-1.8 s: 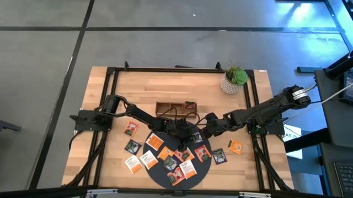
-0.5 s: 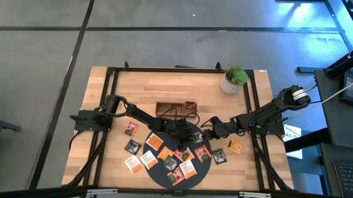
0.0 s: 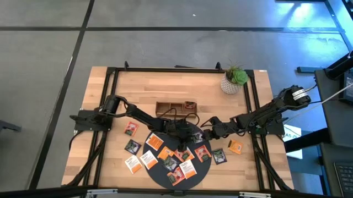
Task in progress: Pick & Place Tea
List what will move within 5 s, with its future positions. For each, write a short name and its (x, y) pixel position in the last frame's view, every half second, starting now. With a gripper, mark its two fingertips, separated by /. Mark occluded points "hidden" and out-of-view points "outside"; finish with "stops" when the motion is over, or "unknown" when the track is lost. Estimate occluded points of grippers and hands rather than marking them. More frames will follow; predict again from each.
black tea packet: (196, 137) (196, 137) (196, 137) (196, 137) (196, 138) (196, 135) (195, 118) (194, 103) (187, 107) stops
robot's left gripper: (192, 137)/(192, 140) (192, 137)/(192, 140) (192, 136)/(192, 140) (192, 136)/(192, 140) (192, 136)/(192, 140) (195, 129)/(195, 133) (188, 105)/(189, 109) (188, 111)/(187, 115) (187, 112)/(187, 116) (187, 107)/(187, 110) (187, 106)/(187, 106)
robot's right gripper: (201, 137)/(205, 137) (202, 136)/(204, 136) (200, 137)/(202, 136) (199, 138)/(201, 137) (200, 138)/(201, 137) (199, 137)/(200, 137) (199, 116)/(199, 115) (196, 104)/(196, 103) (190, 109)/(190, 108) (192, 108)/(192, 106) (190, 112)/(192, 108)

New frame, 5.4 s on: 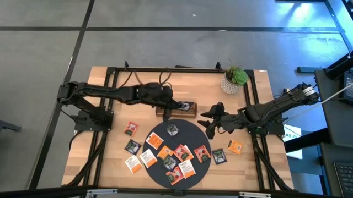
robot's left gripper: (181, 106)/(181, 106) (175, 104)/(175, 104) (175, 105)/(175, 105) (175, 105)/(175, 105) (174, 106)/(174, 107) (174, 104)/(174, 108) (173, 101)/(174, 105) (179, 116)/(180, 121) (177, 123)/(177, 127) (172, 125)/(173, 129) (166, 121)/(168, 124)
robot's right gripper: (198, 122)/(201, 115) (199, 122)/(203, 115) (199, 122)/(203, 115) (199, 122)/(203, 115) (199, 122)/(203, 115) (199, 122)/(203, 115) (194, 124)/(197, 117) (181, 137)/(183, 130) (173, 136)/(175, 132) (175, 134)/(176, 133) (177, 134)/(177, 133)

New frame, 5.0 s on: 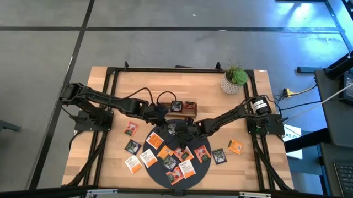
robot's left gripper: (166, 121)/(168, 124) (168, 126)/(170, 129) (165, 127)/(167, 129) (164, 127)/(166, 129) (167, 128)/(169, 130) (168, 129)/(170, 131) (168, 130)/(170, 131) (169, 130)/(169, 130) (170, 130)/(170, 130) (174, 126)/(174, 126) (172, 104)/(172, 104)
robot's right gripper: (177, 134)/(177, 133) (178, 136)/(178, 136) (178, 137)/(178, 136) (178, 137)/(178, 136) (178, 137)/(178, 136) (178, 137)/(178, 136) (178, 136)/(178, 136) (178, 136)/(178, 135) (178, 134)/(178, 134) (185, 129)/(185, 128) (191, 123)/(191, 123)

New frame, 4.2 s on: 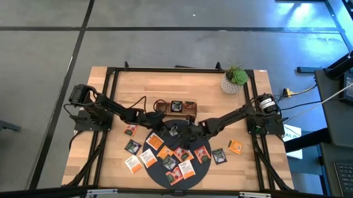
black tea packet: (173, 130) hidden hidden hidden (175, 107) stops
robot's left gripper: (171, 130)/(171, 130) (174, 119)/(174, 119) (172, 102)/(172, 102) (173, 105)/(173, 105) (174, 106)/(174, 106) (173, 104)/(173, 105) (175, 103)/(175, 106) (178, 133)/(177, 137) (180, 144)/(179, 148) (176, 155)/(176, 158) (177, 154)/(176, 157)
robot's right gripper: (178, 133)/(178, 132) (189, 126)/(189, 125) (191, 123)/(192, 123) (191, 123)/(191, 122) (191, 123)/(191, 122) (191, 123)/(191, 122) (191, 126)/(192, 125) (191, 130)/(191, 129) (184, 140)/(184, 138) (185, 159)/(188, 155) (185, 160)/(189, 158)

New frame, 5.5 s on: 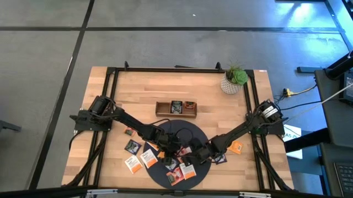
red tea packet: (183, 154) (183, 154) (183, 154) (183, 151) (186, 138) (187, 137) (185, 138) (184, 137) (183, 131) (182, 125) (181, 123)
robot's left gripper: (176, 154)/(176, 157) (178, 154)/(177, 158) (178, 153)/(177, 157) (180, 142)/(179, 146) (181, 134)/(181, 138) (182, 133)/(182, 137) (182, 133)/(182, 138) (182, 135)/(182, 136) (180, 125)/(180, 125) stops
robot's right gripper: (187, 161)/(191, 159) (183, 157)/(188, 155) (186, 156)/(187, 156) (187, 154)/(187, 154) (193, 138)/(193, 138) (193, 138)/(193, 138) (190, 139)/(190, 139) (190, 139)/(190, 138) (202, 130)/(205, 125) (191, 132)/(193, 126) (188, 127)/(190, 123)

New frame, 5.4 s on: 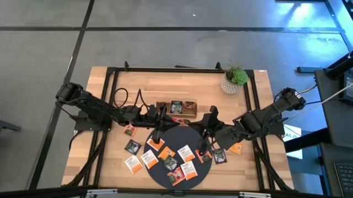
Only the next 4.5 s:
red tea packet: (181, 122) (187, 114) (190, 105) stops
robot's left gripper: (180, 122)/(180, 124) (175, 126)/(174, 131) (169, 133)/(168, 138) (167, 135)/(167, 139) (167, 135)/(167, 139) (167, 135)/(167, 139) (173, 141)/(173, 146) (177, 145)/(178, 149) (178, 144)/(178, 148) (178, 143)/(179, 147)
robot's right gripper: (189, 124)/(189, 124) (196, 118)/(196, 118) (194, 111)/(194, 111) (193, 107)/(193, 107) (193, 107)/(193, 106) (195, 104)/(196, 101) (191, 136)/(192, 133) (188, 157)/(190, 154) (190, 160)/(192, 157) (191, 160)/(192, 157)

